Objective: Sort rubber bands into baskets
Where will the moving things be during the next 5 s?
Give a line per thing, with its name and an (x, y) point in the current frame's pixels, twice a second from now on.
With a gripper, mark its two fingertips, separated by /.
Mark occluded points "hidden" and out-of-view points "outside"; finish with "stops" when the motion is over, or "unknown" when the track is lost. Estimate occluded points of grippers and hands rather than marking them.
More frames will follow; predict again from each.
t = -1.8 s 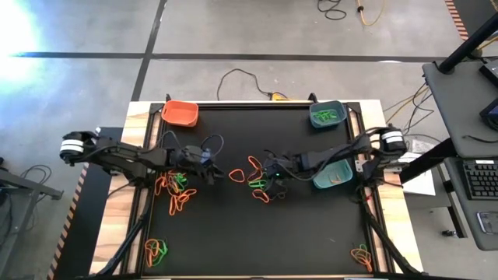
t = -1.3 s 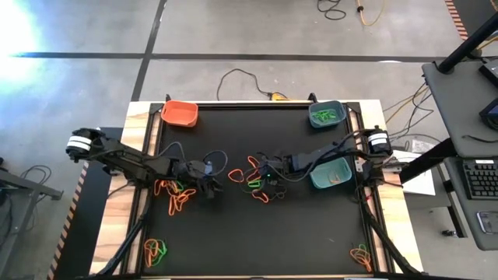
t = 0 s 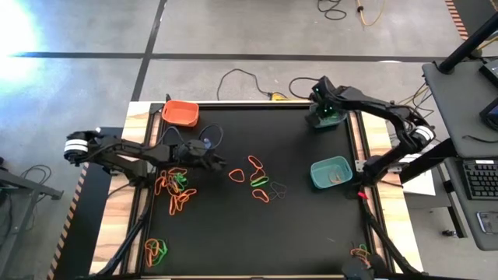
green rubber band: (259, 181) (259, 181) (259, 181) (259, 181) (259, 181) (259, 181) (261, 181) (284, 156) (321, 118) hidden hidden
left gripper: (226, 166)/(226, 161) (230, 159)/(229, 154) (231, 156)/(230, 151) (234, 169)/(234, 163) (232, 183)/(232, 178) (227, 189)/(227, 184) (227, 174)/(226, 169) (231, 150)/(230, 144) (232, 141)/(231, 135) (220, 156)/(220, 150) (203, 172)/(205, 167)
right gripper: (320, 117)/(318, 114) (325, 117)/(321, 114) (321, 117)/(317, 113) (298, 150)/(294, 144) (274, 180)/(270, 173) (264, 185)/(261, 179) (262, 183)/(261, 179) (284, 157)/(283, 155) (322, 119)/(321, 117) stops

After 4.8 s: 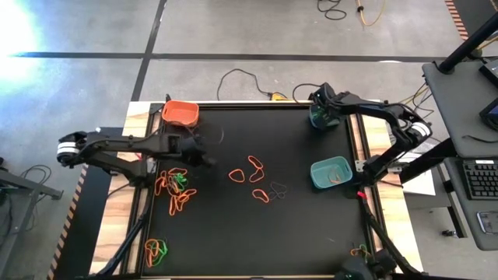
green rubber band: (181, 179) (181, 179) (181, 179) (181, 180) (181, 180) hidden hidden hidden hidden (256, 142) (256, 143)
left gripper: (213, 165)/(214, 159) (187, 182)/(192, 179) (180, 180)/(187, 178) (180, 180)/(185, 179) (181, 179)/(184, 179) (202, 170)/(204, 169) (254, 147)/(254, 145) (265, 142)/(267, 139) (258, 142)/(260, 140) (231, 143)/(231, 138) (220, 147)/(218, 140)
right gripper: (324, 119)/(321, 116) (326, 113)/(321, 108) (326, 110)/(321, 105) (324, 112)/(319, 107) (323, 114)/(318, 109) (319, 116)/(315, 110) (309, 121)/(306, 114) (295, 137)/(295, 130) (286, 145)/(286, 136) (265, 146)/(262, 139) (258, 146)/(256, 140)

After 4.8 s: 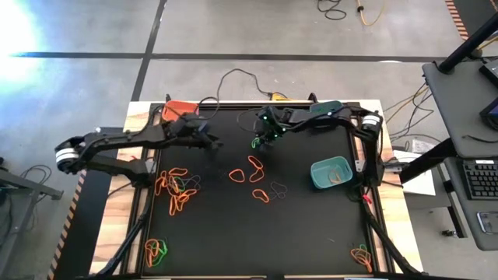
green rubber band: (256, 142) (256, 143) (256, 143) hidden (328, 116) stops
left gripper: (222, 145)/(220, 139) (217, 149)/(215, 142) (223, 140)/(220, 131) (219, 142)/(216, 133) (223, 145)/(220, 136) (223, 145)/(220, 136) (207, 158)/(210, 152) (185, 182)/(193, 178) (177, 187)/(184, 185) stops
right gripper: (259, 146)/(256, 139) (257, 146)/(255, 142) (257, 145)/(256, 143) (280, 123)/(279, 121) (326, 115)/(324, 113) (329, 117)/(326, 115) (330, 116)/(324, 114) (327, 108)/(322, 105) (327, 104)/(321, 100) (323, 107)/(317, 103) (323, 107)/(317, 103)

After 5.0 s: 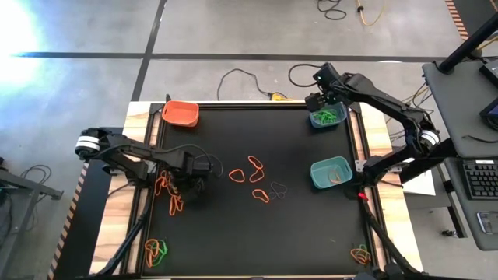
green rubber band: hidden hidden hidden hidden hidden (275, 139) hidden hidden hidden (327, 118) (327, 118)
thin gray rubber band: (193, 184) (198, 181) (203, 178) (209, 174) stops
left gripper: (180, 185)/(182, 184) (199, 173)/(201, 172) (218, 161)/(219, 159) (237, 149)/(238, 147) (260, 141)/(262, 139) (267, 139)/(269, 135) (254, 139)/(256, 133) (238, 136)/(237, 130) (222, 136)/(219, 128) (216, 141)/(214, 133) (211, 148)/(210, 140)
right gripper: (323, 107)/(317, 103) (318, 109)/(313, 104) (314, 111)/(309, 106) (309, 114)/(305, 108) (295, 132)/(293, 126) (283, 141)/(282, 135) (281, 139)/(280, 135) (286, 134)/(285, 131) (298, 124)/(297, 121) (323, 118)/(321, 115) (319, 123)/(315, 118)

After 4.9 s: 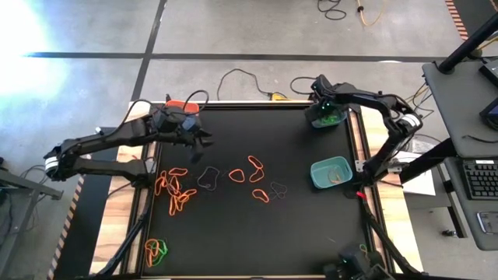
orange rubber band: (255, 163) (255, 163) (255, 163) (255, 163) (255, 163) hidden hidden hidden hidden hidden (327, 177)
left gripper: (213, 143)/(212, 135) (200, 168)/(201, 160) (188, 193)/(191, 185) (180, 196)/(184, 189) (173, 192)/(179, 187) (169, 189)/(176, 185) (168, 187)/(174, 184) stops
right gripper: (325, 118)/(321, 114) (295, 141)/(292, 134) (265, 164)/(263, 155) (257, 167)/(255, 159) (256, 164)/(255, 161) (261, 161)/(260, 159) (305, 161)/(304, 159) (320, 167)/(320, 165) (326, 175)/(325, 173) (326, 176)/(324, 171) (308, 173)/(306, 167)

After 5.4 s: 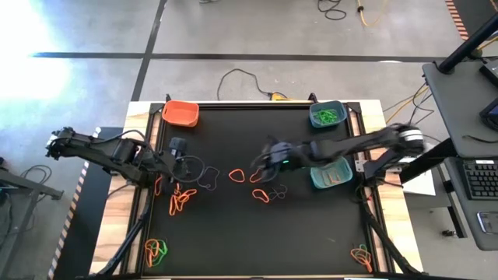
orange rubber band: (257, 175) hidden hidden hidden hidden hidden hidden hidden hidden hidden (327, 168)
left gripper: (167, 183)/(172, 180) (168, 183)/(173, 180) (169, 184)/(174, 180) (180, 177)/(186, 171) (191, 170)/(197, 162) (199, 164)/(206, 156) (197, 165)/(203, 158) (194, 166)/(201, 160) (190, 167)/(195, 160) (186, 166)/(188, 158) (186, 163)/(187, 156)
right gripper: (262, 173)/(260, 166) (259, 175)/(258, 170) (256, 177)/(255, 174) (280, 172)/(279, 169) (303, 166)/(302, 164) (322, 162)/(321, 160) (323, 164)/(322, 161) (323, 165)/(322, 162) (324, 166)/(322, 162) (323, 165)/(321, 159) (321, 163)/(318, 157)

